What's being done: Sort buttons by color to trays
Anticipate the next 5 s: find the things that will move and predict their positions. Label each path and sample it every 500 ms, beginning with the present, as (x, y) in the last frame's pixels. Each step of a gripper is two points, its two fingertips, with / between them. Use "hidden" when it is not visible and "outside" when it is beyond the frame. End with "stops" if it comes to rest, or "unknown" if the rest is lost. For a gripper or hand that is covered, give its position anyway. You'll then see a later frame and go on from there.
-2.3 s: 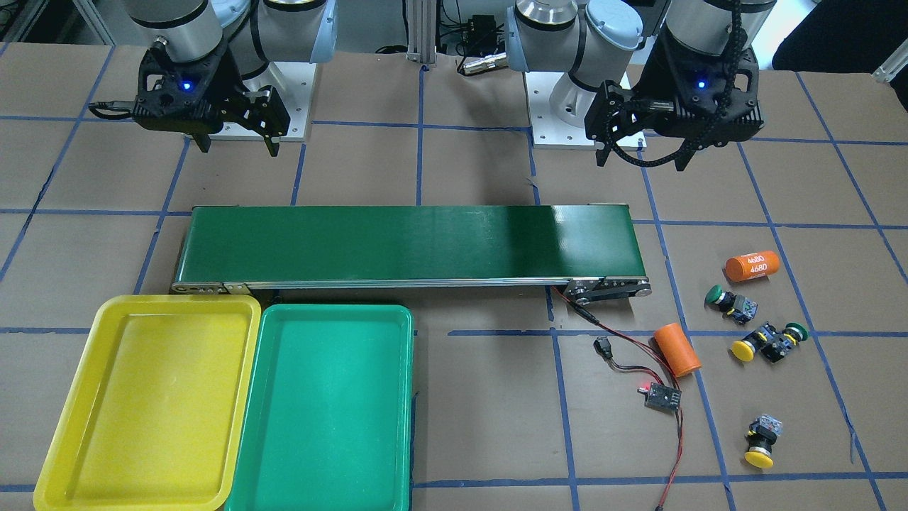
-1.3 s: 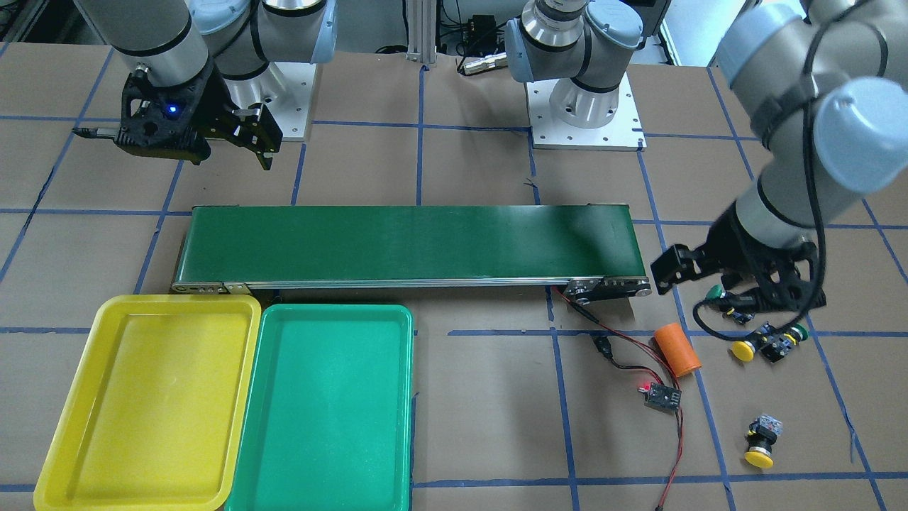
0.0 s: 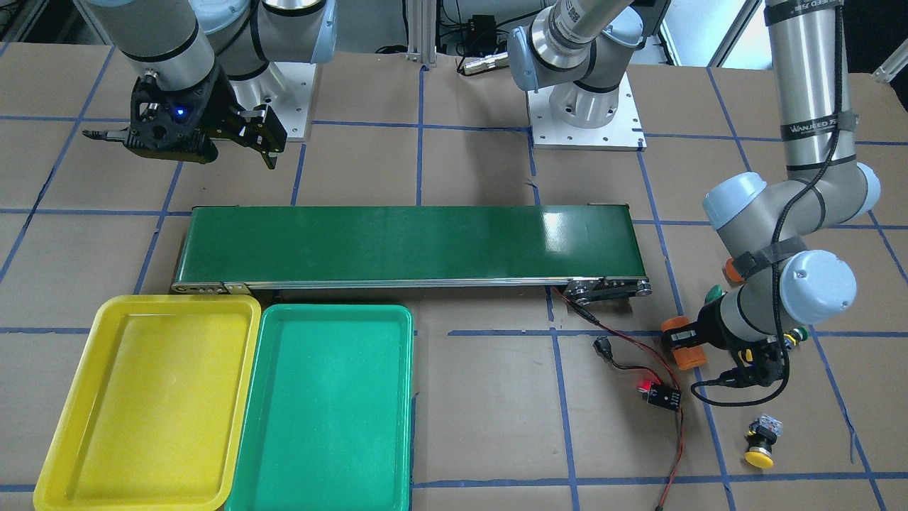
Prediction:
plain orange cylinder: (684, 343) (685, 320) (638, 273) (591, 225) (571, 225) (556, 235) (542, 242) (531, 240) (523, 239) (515, 239) (503, 237)
green push button: (731, 302) hidden hidden (731, 302) (731, 302) (731, 302) (731, 302) (731, 302) (729, 302) (727, 301) (724, 283)
robot's left gripper: (689, 342)/(665, 347) (694, 308)/(675, 323) (622, 242)/(607, 262) (587, 207)/(576, 229) (602, 220)/(581, 258) (698, 226)/(658, 256) (783, 268)/(736, 284) (767, 303)/(724, 316) (754, 306)/(719, 317) (746, 303)/(722, 311) (739, 280)/(714, 290)

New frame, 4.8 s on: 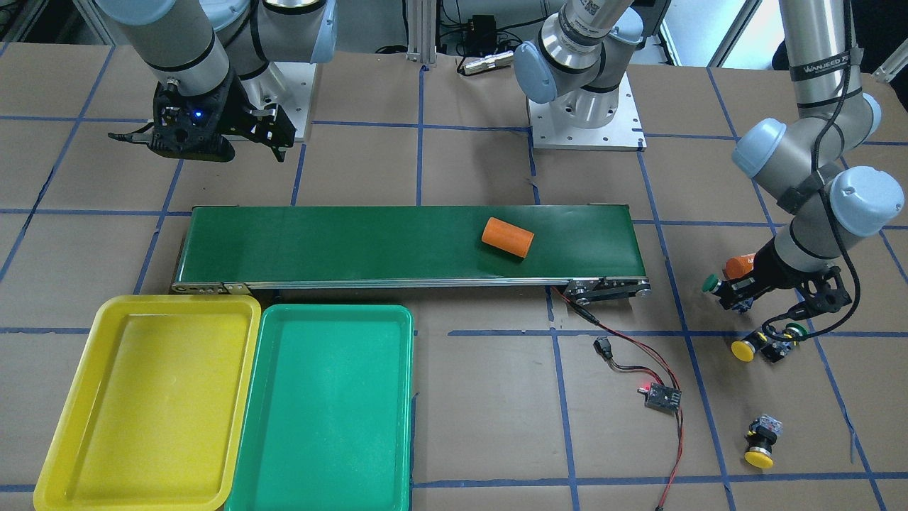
plain orange cylinder: (506, 237) (496, 237) (483, 237) (477, 237) (470, 237) (459, 237) (442, 237) (429, 237) (418, 237) (408, 237) (398, 237)
orange cylinder with white print: (752, 265) (752, 265) (752, 265) (752, 265) (752, 265) (752, 265) (752, 265) (754, 265) (745, 262) (693, 250) (641, 239)
green push button: (728, 291) (685, 273) (594, 253) (583, 249) (570, 243) (555, 240) (538, 240) (526, 240) (516, 240) (507, 240) (497, 240)
robot's left gripper: (745, 291)/(721, 300) (713, 277)/(685, 284) (612, 264)/(581, 260) (590, 246)/(560, 239) (638, 259)/(584, 248) (762, 278)/(709, 269) (782, 272)/(737, 253) (767, 285)/(724, 264) (752, 275)/(726, 263) (730, 266)/(703, 254) (626, 256)/(602, 236)

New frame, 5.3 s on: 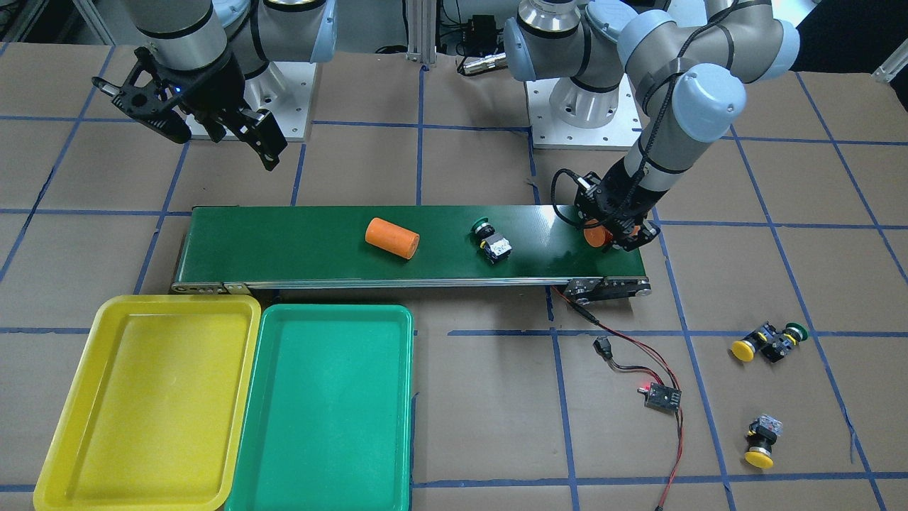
plain orange cylinder: (392, 237) (378, 238) (365, 238) (354, 238) (344, 238) (334, 238) (323, 238) (313, 238) (299, 238) (287, 238) (275, 238)
orange cylinder with white print: (606, 231) (584, 232) (565, 233) (556, 234) (546, 235) (537, 236) (527, 236) (517, 236) (506, 236) (494, 236) (483, 236)
green push button: (491, 240) (477, 240) (464, 240) (454, 240) (443, 240) (433, 240) (423, 240) (413, 240) (402, 241) (391, 241) (381, 240)
green push button: (785, 341) (785, 341) (785, 341) (785, 341) (785, 341) (786, 339) (789, 334) (784, 326) (678, 276) (603, 241) (586, 237)
robot's left gripper: (592, 246)/(569, 226) (628, 262)/(584, 231) (752, 299)/(699, 283) (808, 328)/(758, 316) (829, 344)/(782, 320) (817, 349)/(775, 321) (805, 342)/(786, 329) (799, 313)/(777, 301) (681, 263)/(660, 253) (613, 229)/(596, 215) (605, 235)/(581, 210)
robot's right gripper: (272, 170)/(223, 145) (282, 169)/(224, 160) (284, 167)/(224, 163) (290, 171)/(230, 167) (296, 172)/(236, 170) (308, 179)/(249, 178) (338, 195)/(280, 198) (378, 214)/(322, 220) (404, 229)/(351, 236) (412, 243)/(362, 251) (411, 247)/(375, 253)

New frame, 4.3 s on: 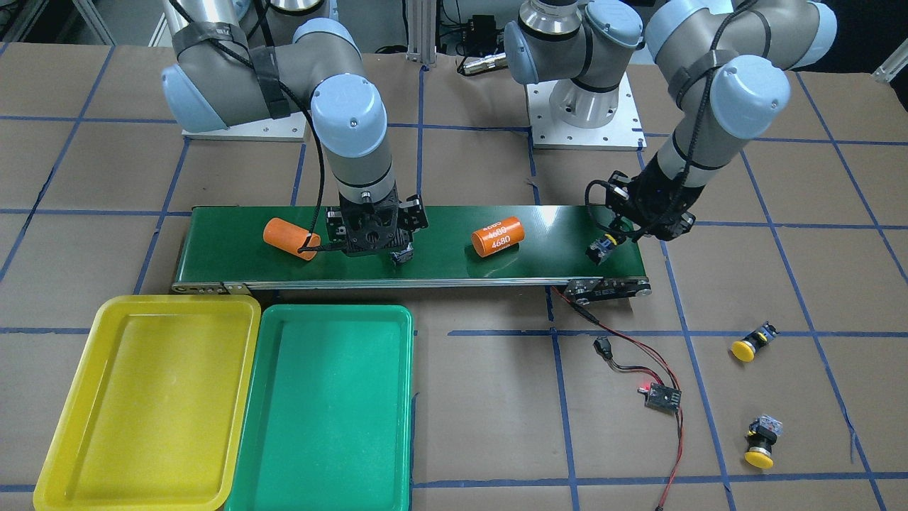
plain orange cylinder: (291, 238) (279, 238) (267, 238) (257, 238) hidden hidden hidden hidden hidden hidden hidden
orange cylinder with white print: (498, 236) (487, 236) (475, 237) (464, 237) (455, 237) (446, 237) (434, 237) (421, 237) (409, 237) (399, 237) (389, 237)
green push button: (394, 241) (384, 240) (374, 239) (365, 238) hidden hidden hidden hidden (306, 379) stops
green push button: (609, 243) (591, 239) (574, 235) (558, 231) (549, 231) (541, 231) (529, 232) (517, 232) (506, 233) (496, 233) (487, 233)
yellow push button: (753, 341) (753, 341) (753, 341) (753, 341) (753, 341) (753, 341) (729, 309) (699, 269) (657, 246) (603, 242) (558, 238)
robot's left gripper: (630, 238)/(611, 225) (601, 228)/(585, 212) (642, 247)/(600, 214) (754, 287)/(702, 259) (792, 340)/(741, 314) (779, 351)/(734, 327) (758, 338)/(742, 330) (744, 283)/(727, 273) (638, 231)/(620, 224) (583, 231)/(566, 228) (585, 231)/(546, 228)
robot's right gripper: (408, 238)/(357, 245) (417, 245)/(369, 253) (401, 246)/(379, 250) (386, 251)/(362, 255) (331, 303)/(304, 304) (329, 377)/(303, 376) (322, 391)/(297, 387) (320, 394)/(291, 389) (317, 397)/(264, 385) (287, 362)/(231, 346) (262, 280)/(201, 262)

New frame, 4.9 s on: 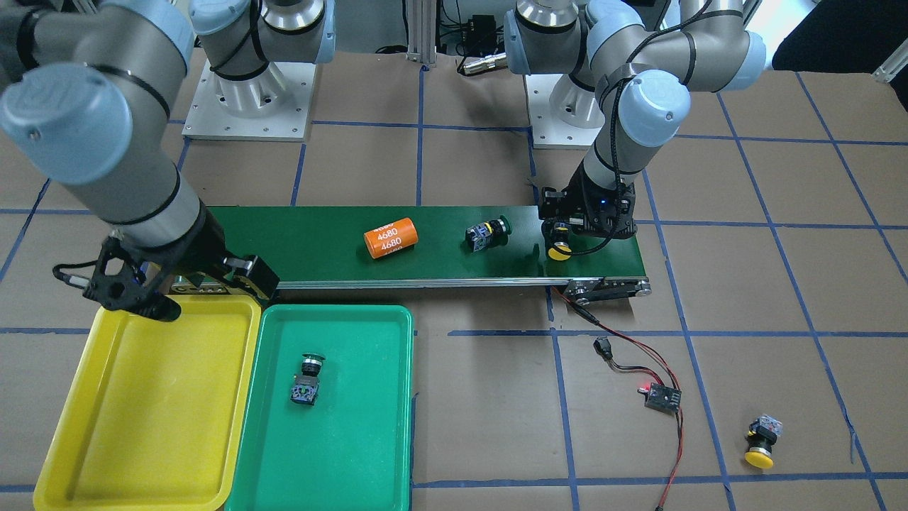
plain orange cylinder: hidden hidden (121, 246) (121, 233) stops
orange cylinder with white print: (390, 237) (383, 238) (374, 238) (360, 238) (348, 238) (337, 238) (326, 238) (316, 239) (306, 240) (298, 240) (290, 240)
green push button: (488, 233) (481, 233) (472, 233) (459, 233) (447, 233) (436, 233) (426, 233) (415, 233) (406, 233) (398, 233) (391, 233)
yellow push button: (559, 238) (552, 238) (544, 237) (531, 237) (520, 237) (510, 238) (499, 238) (489, 238) (479, 238) (471, 238) (465, 238)
yellow push button: (762, 441) (762, 441) (762, 441) (762, 441) (759, 432) (753, 414) (716, 353) (656, 276) (607, 244) (585, 233) (579, 235)
robot's left gripper: (581, 231)/(548, 228) (632, 254)/(579, 250) (760, 356)/(703, 353) (801, 435)/(745, 426) (781, 443)/(732, 434) (762, 432)/(738, 426) (732, 353)/(709, 348) (651, 266)/(628, 264) (602, 230)/(581, 230) (605, 232)/(576, 232) (646, 217)/(587, 214)
robot's right gripper: (265, 300)/(205, 282) (266, 228)/(210, 204) (269, 213)/(217, 186) (272, 201)/(226, 170) (274, 193)/(234, 159) (273, 194)/(237, 158) (274, 197)/(240, 159) (289, 204)/(261, 165) (326, 218)/(303, 177) (355, 236)/(333, 194) (366, 248)/(345, 206)

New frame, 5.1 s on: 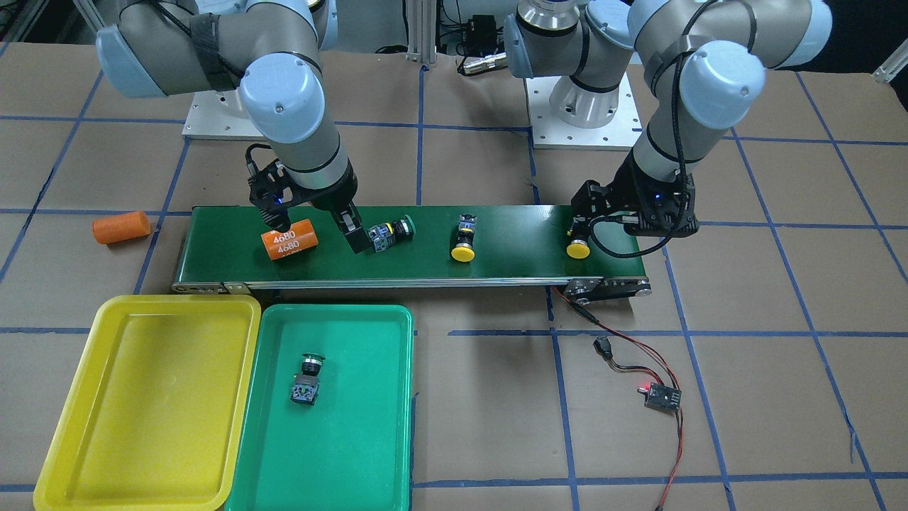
orange cylinder with white print: (289, 240) (275, 241) (264, 241) (260, 241) hidden hidden hidden hidden hidden hidden (122, 275)
green push button: (390, 233) (380, 234) (374, 239) (364, 261) (338, 296) (317, 331) (334, 363) (352, 396) (366, 422) stops
yellow push button: (464, 238) (452, 238) (441, 238) (432, 238) (421, 238) (409, 238) (398, 238) (387, 238) (377, 239) (366, 239) (355, 240)
yellow push button: (579, 236) (567, 236) (556, 236) (549, 237) (538, 236) (527, 236) (516, 236) (505, 237) (494, 237) (484, 237) (474, 237)
robot's left gripper: (647, 213)/(586, 210) (655, 191)/(585, 187) (675, 209)/(600, 206) (677, 209)/(601, 206) (674, 211)/(599, 208) (674, 211)/(599, 208) (663, 211)/(589, 205) stops
robot's right gripper: (367, 249)/(346, 207) (370, 258)/(350, 216) (369, 268)/(357, 244) (359, 266)/(351, 249) (335, 283)/(324, 267) (309, 365)/(294, 350) (318, 387)/(283, 361) (308, 359)/(256, 332) (304, 261)/(242, 245) (344, 230)/(287, 221) (356, 242)/(302, 235)

